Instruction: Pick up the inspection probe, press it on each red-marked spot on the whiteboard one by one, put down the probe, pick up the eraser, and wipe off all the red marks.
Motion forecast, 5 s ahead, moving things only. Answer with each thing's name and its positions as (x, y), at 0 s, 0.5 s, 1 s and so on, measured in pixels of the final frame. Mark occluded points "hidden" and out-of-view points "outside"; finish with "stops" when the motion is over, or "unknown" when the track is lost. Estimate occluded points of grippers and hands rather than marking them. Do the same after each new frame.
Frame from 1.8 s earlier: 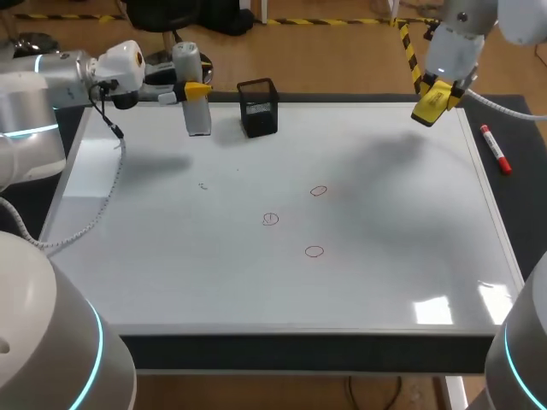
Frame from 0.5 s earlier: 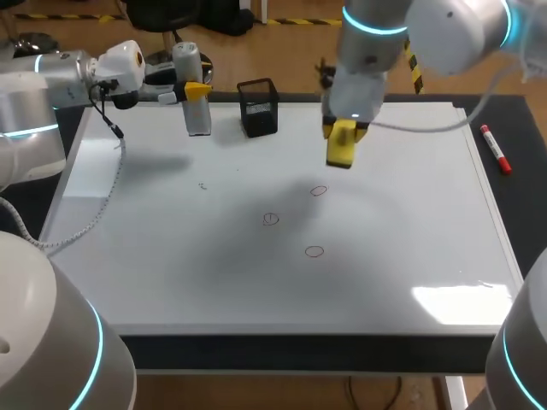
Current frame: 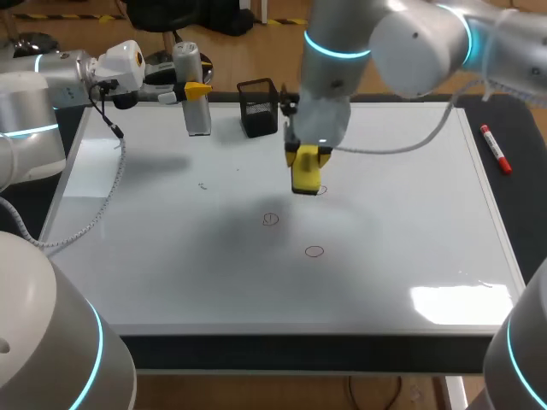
yellow whiteboard eraser: (306, 168) (276, 188) (262, 205) (260, 213) (259, 219) (270, 218) (286, 216) (295, 207) (314, 176) (346, 139) (381, 111)
robot's right gripper: (307, 161) (276, 182) (261, 199) (257, 207) (259, 212) (269, 212) (287, 211) (295, 206) (313, 168) (349, 128) (384, 105)

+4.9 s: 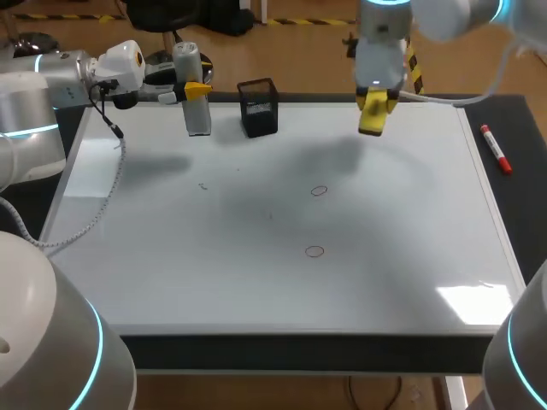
grey inspection probe: (192, 89) (192, 89) (192, 89) (192, 89) (207, 82) (239, 83) (273, 94) (297, 111) (309, 126) (315, 140) (318, 148)
yellow whiteboard eraser: (374, 112) (406, 106) (423, 105) (428, 106) stops
robot's left gripper: (204, 75) (204, 75) (204, 75) (204, 75) (213, 69) (254, 68) (293, 82) (312, 102) (324, 117) (331, 131) (336, 140)
robot's right gripper: (377, 107) (412, 101) (430, 101) stops

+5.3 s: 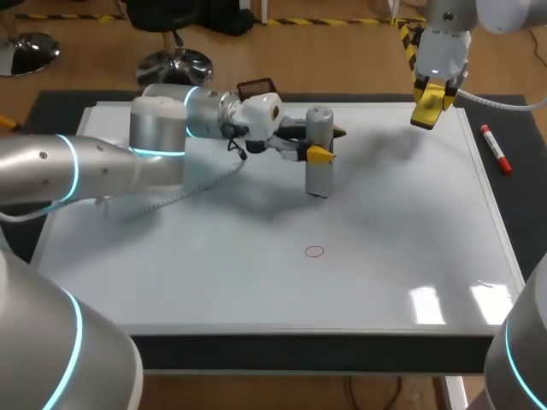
grey inspection probe: (320, 152) (320, 150) (319, 148) (319, 148) (320, 149) (320, 147) (300, 129) (274, 107) (248, 85) (220, 86) (193, 84)
robot's left gripper: (335, 141) (334, 141) (334, 138) (334, 141) (335, 141) (335, 140) (327, 115) (297, 92) (261, 74) (233, 74) (203, 70)

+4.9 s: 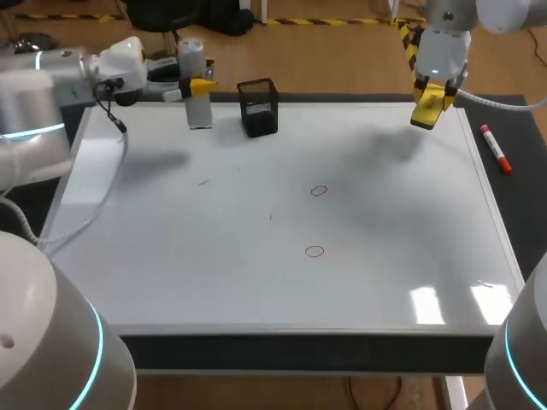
grey inspection probe: (196, 84) (185, 85) stops
yellow whiteboard eraser: (428, 106) (428, 106) (418, 114) (408, 122) (383, 135) (351, 153) (328, 173) (316, 183) (311, 187) (309, 187) (310, 192)
robot's left gripper: (207, 71) (196, 71) stops
robot's right gripper: (434, 103) (434, 103) (434, 103) (418, 114) (385, 131) (351, 148) (327, 169) (314, 181) (309, 184) (308, 182) (309, 186)

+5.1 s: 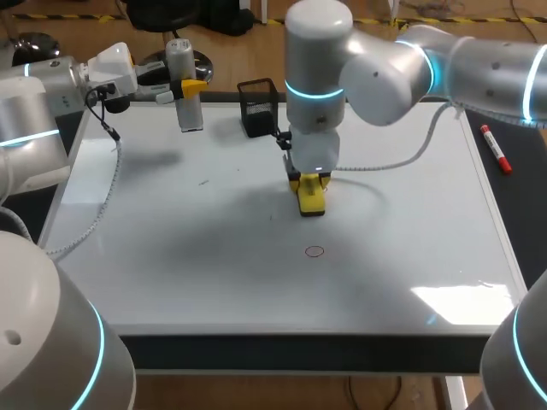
yellow whiteboard eraser: (310, 193) (319, 192) (335, 192) (344, 192) (351, 173) (372, 141) (391, 119) (408, 110) (414, 109) stops
robot's right gripper: (310, 187) (319, 187) (335, 188) (345, 187) (351, 166) (372, 132) (392, 111) (409, 106) (415, 105) stops

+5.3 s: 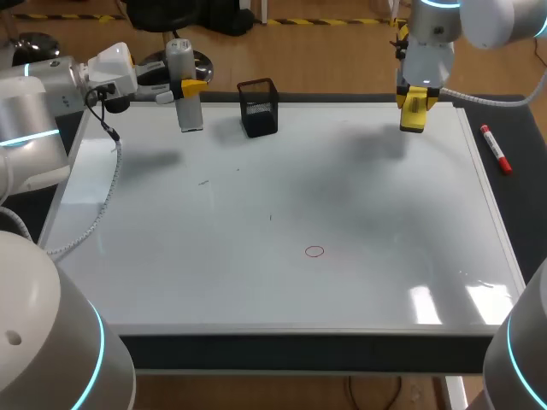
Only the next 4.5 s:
grey inspection probe: (185, 85) (205, 94) (244, 109) (274, 138) (291, 167) (300, 181) (308, 194) (315, 205) (315, 211) (315, 212)
robot's left gripper: (196, 72) (216, 81) (256, 95) (293, 128) (307, 156) (322, 177) (330, 187) (331, 196) (331, 203) (332, 204)

